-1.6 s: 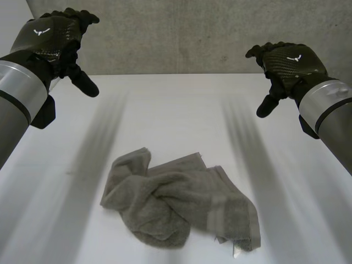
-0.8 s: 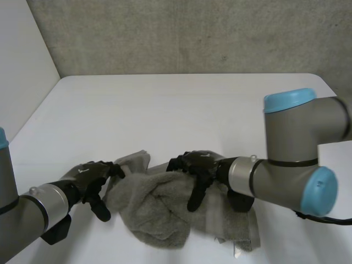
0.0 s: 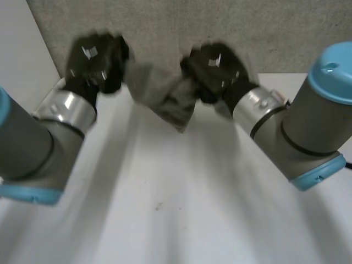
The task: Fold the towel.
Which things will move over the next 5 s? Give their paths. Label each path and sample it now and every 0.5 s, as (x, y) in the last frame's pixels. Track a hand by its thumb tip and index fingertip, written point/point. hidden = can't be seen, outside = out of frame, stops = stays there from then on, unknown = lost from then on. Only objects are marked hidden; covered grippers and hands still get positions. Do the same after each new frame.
grey towel: (175, 91) (183, 130) (190, 161) (190, 161) (190, 161) (186, 138) (176, 63) (187, 150) (194, 152) (202, 152) (202, 153)
left robot hand: (118, 82)/(127, 61) (136, 146)/(147, 124) (148, 195)/(161, 174) (137, 187)/(147, 168) (133, 191)/(143, 172) (124, 138)/(131, 124) (116, 43)/(122, 37) (166, 206)/(180, 182) (151, 191)/(165, 166) (121, 165)/(131, 147) (117, 159)/(127, 143)
right robot hand: (197, 91)/(184, 70) (226, 131)/(209, 105) (252, 163)/(230, 132) (270, 162)/(238, 133) (240, 165)/(217, 145) (233, 137)/(221, 126) (265, 49)/(259, 38) (257, 163)/(248, 159) (276, 163)/(267, 157) (291, 162)/(281, 153) (290, 165)/(280, 157)

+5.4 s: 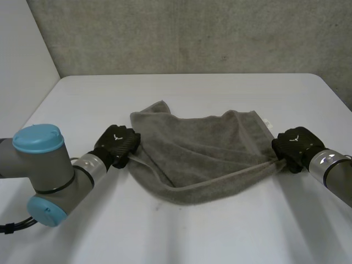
grey towel: (202, 153) (198, 112) (184, 76) (168, 43) (192, 128) (201, 153) (205, 160) stops
left robot hand: (127, 160)/(135, 151) (72, 69)/(82, 53) (59, 34)/(68, 20) (56, 12)/(65, 3) (93, 132)/(100, 122) (90, 159)/(98, 148) (87, 157)/(94, 148) (86, 157)/(92, 148) (87, 159)/(93, 150) (87, 160)/(93, 151) (83, 171)/(90, 162)
right robot hand: (289, 166)/(279, 158) (331, 74)/(320, 64) (328, 47)/(317, 36) (312, 38)/(303, 24) (292, 154)/(273, 132) (303, 180)/(275, 144) (289, 190)/(267, 163) (290, 210)/(269, 181) (290, 210)/(274, 186) (289, 203)/(277, 187) (301, 193)/(293, 184)

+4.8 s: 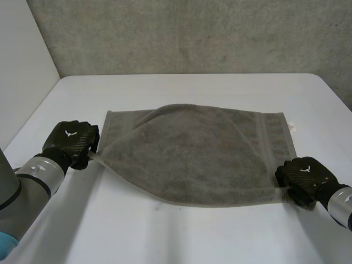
grey towel: (203, 157) (203, 165) (203, 170) (203, 158) (202, 153) (202, 153) (202, 152) (202, 152) (198, 154) (191, 158) (183, 162)
left robot hand: (87, 160)/(93, 151) (77, 187)/(85, 177) (73, 200)/(82, 189) (97, 154)/(104, 142) (114, 133)/(121, 118) (103, 151)/(117, 115) (96, 172)/(112, 125) (96, 182)/(110, 133) (96, 180)/(111, 130) (96, 177)/(111, 126) (96, 173)/(111, 122)
right robot hand: (290, 193)/(282, 185) (319, 192)/(309, 184) (338, 184)/(327, 175) (315, 147)/(306, 139) (295, 134)/(283, 110) (303, 145)/(288, 109) (306, 165)/(293, 139) (305, 172)/(296, 160) (284, 171)/(272, 154) (247, 172)/(228, 143) (209, 173)/(184, 132)

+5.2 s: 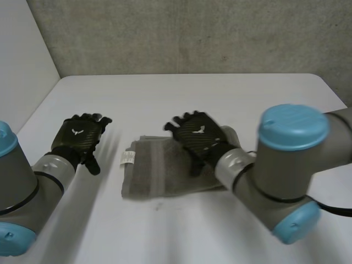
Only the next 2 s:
grey towel: (180, 163) (182, 164) (175, 165) (164, 167) (165, 167)
left robot hand: (96, 172)/(111, 120) (109, 174)/(124, 121) (105, 168)/(118, 113) (114, 155)/(124, 99) (152, 152)/(165, 98)
right robot hand: (194, 174)/(166, 128) (217, 161)/(203, 132) (194, 171)/(185, 156) (169, 187)/(153, 161) (216, 170)/(195, 121)

